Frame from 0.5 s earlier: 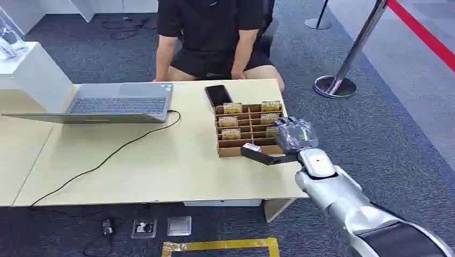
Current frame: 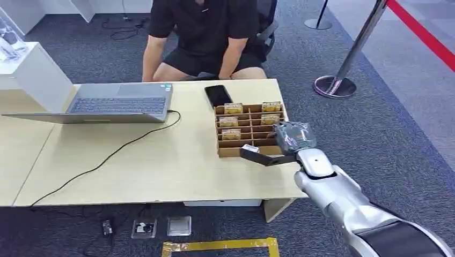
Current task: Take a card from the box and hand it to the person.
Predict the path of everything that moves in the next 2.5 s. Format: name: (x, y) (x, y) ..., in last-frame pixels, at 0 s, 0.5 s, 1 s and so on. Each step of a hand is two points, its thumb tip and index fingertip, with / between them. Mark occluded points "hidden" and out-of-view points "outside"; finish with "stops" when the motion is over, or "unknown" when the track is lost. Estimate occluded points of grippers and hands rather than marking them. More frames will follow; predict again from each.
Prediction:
yellow card: (275, 133) (274, 131) (259, 105) (238, 106) (229, 108) (227, 110)
robot hand (right): (275, 136)/(274, 128) (275, 133)/(275, 127) (266, 109)/(267, 104) (246, 110)/(246, 105) (237, 112)/(237, 107) (235, 114)/(235, 109)
human hand (left): outside outside outside (223, 77)/(229, 103) (225, 91)/(233, 106) (228, 110)/(240, 109)

